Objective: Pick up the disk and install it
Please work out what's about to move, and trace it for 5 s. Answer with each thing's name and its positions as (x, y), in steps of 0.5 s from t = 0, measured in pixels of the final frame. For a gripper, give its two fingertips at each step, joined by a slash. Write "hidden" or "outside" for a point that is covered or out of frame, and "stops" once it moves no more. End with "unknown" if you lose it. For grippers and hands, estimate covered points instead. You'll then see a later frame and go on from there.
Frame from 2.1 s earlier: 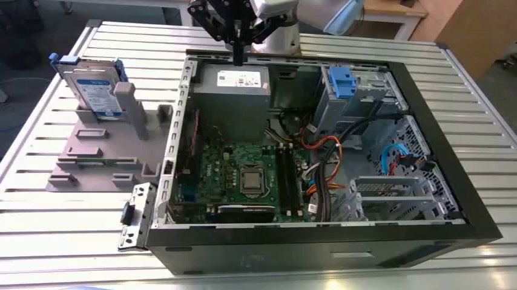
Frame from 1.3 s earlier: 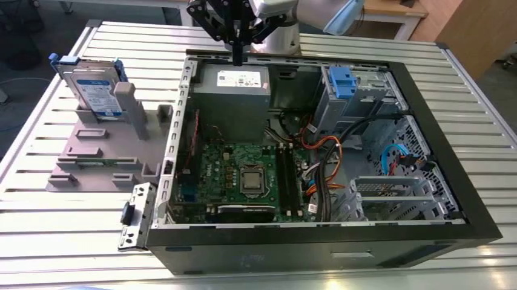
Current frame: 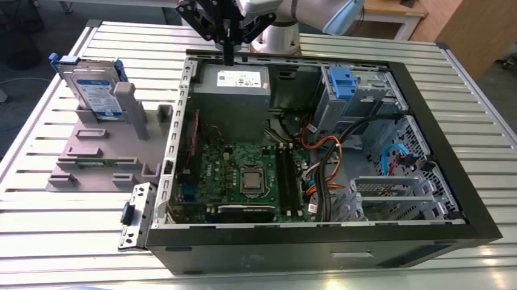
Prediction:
gripper: (232, 63)/(231, 63) (230, 63)/(230, 63) (230, 63)/(229, 63) (229, 63)/(229, 63) (228, 63)/(227, 63) (227, 63)/(227, 63) (226, 63)/(226, 63) (226, 63)/(225, 63) (225, 63)/(224, 63) (220, 63)/(220, 63) (203, 65)/(202, 65)

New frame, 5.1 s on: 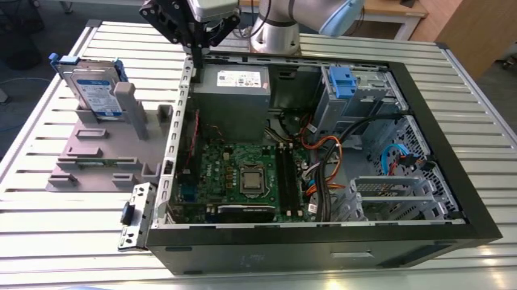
gripper: (202, 65)/(201, 65) (201, 65)/(201, 65) (200, 66)/(200, 66) (199, 66)/(199, 66) (198, 68)/(197, 68) (191, 69)/(191, 69) (190, 69)/(190, 69) (189, 69)/(189, 69) (188, 69)/(188, 69) stops

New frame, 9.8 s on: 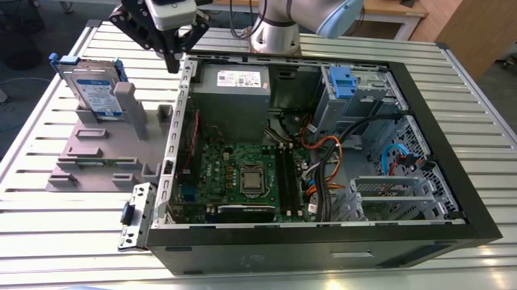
gripper: (177, 70)/(176, 70) (176, 70)/(176, 70) (175, 70)/(175, 70) (175, 70)/(175, 70) (174, 71)/(174, 71) (174, 71)/(173, 71) (166, 73)/(165, 73) (165, 73)/(165, 73) stops

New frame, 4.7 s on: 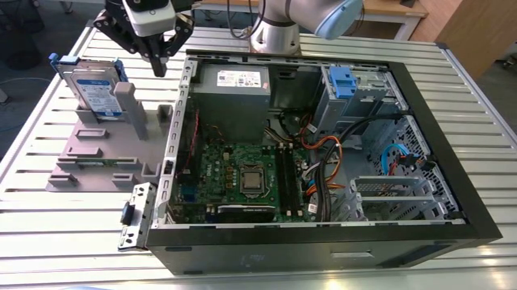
gripper: (164, 74)/(163, 74) (161, 74)/(161, 74) (152, 79)/(152, 79) (152, 79)/(151, 79) (150, 80)/(150, 80) (149, 80)/(149, 80) (147, 80)/(147, 80) (146, 80)/(145, 80) (144, 80)/(144, 80) (142, 80)/(141, 80) (139, 81)/(139, 81)

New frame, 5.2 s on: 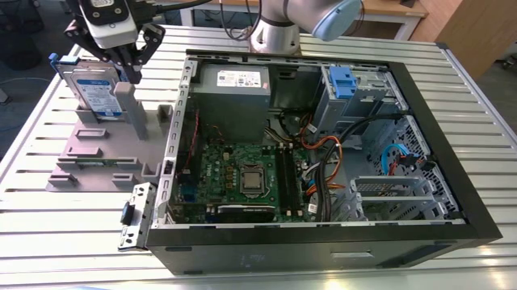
gripper: (139, 81)/(138, 81) (137, 81)/(137, 81) (136, 81)/(135, 81) (135, 81)/(134, 81) (134, 81)/(133, 81) (133, 81)/(133, 81) (133, 81)/(133, 81) (131, 81)/(131, 81) (128, 81)/(127, 81) (124, 81)/(124, 81) (122, 81)/(122, 81)

